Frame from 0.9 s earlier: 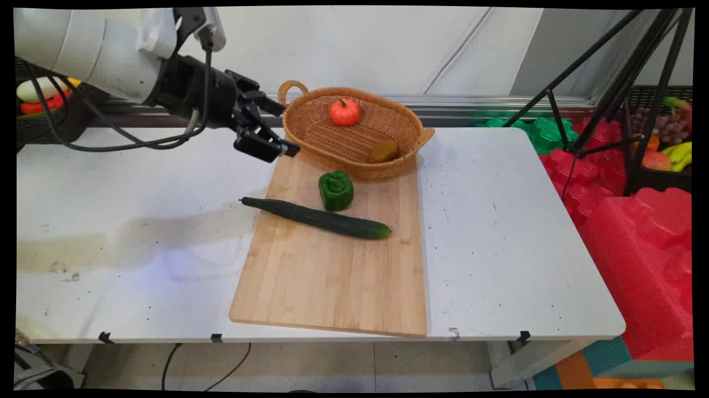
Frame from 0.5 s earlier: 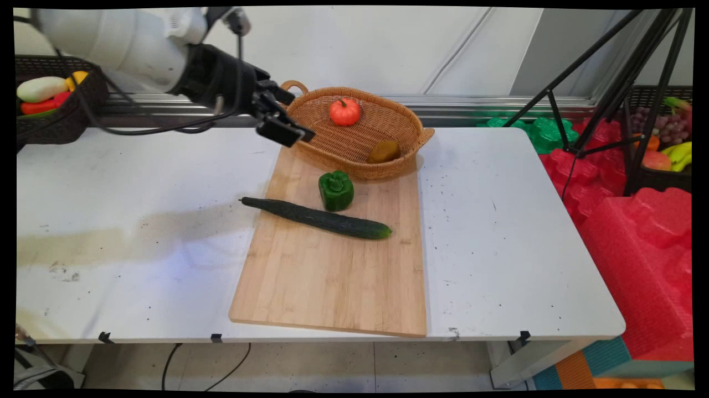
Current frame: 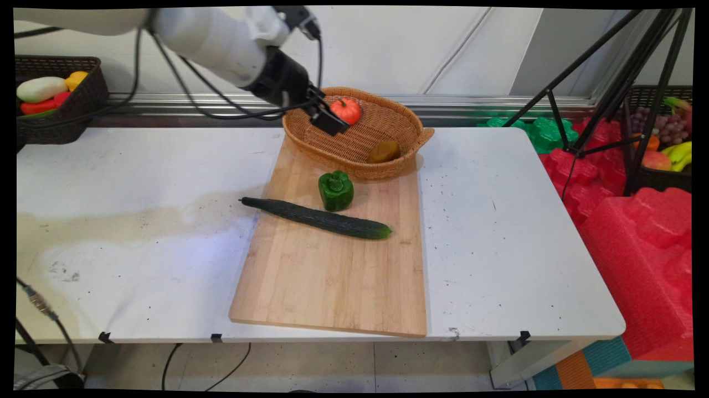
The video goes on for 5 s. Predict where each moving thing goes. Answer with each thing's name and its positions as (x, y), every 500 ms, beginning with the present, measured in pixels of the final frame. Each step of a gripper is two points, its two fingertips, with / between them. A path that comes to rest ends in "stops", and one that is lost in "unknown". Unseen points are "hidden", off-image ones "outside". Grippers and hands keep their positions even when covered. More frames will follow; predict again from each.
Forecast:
brown kiwi: (383, 153) (383, 153) (383, 153) (380, 155) (377, 152) (374, 143) (369, 123) (354, 128) (322, 180) (304, 219) (292, 253)
oval wicker basket: (353, 130) (353, 130) (353, 130) (343, 133) (334, 137) stops
small red-orange pumpkin: (346, 112) (346, 112) (346, 112) (326, 112) (312, 119) (322, 126) (320, 120) stops
green bell pepper: (336, 190) (336, 190) (336, 190) (336, 192) (333, 198) (331, 204) stops
black robot gripper: (343, 129)/(327, 99) (369, 144)/(357, 118) (388, 157)/(376, 134) (398, 162)/(385, 140) (401, 160)/(387, 139) (399, 152)/(383, 131) (395, 134)/(380, 111) (381, 140)/(366, 114) (340, 205)/(332, 167) (316, 249)/(314, 207) (300, 284)/(303, 241)

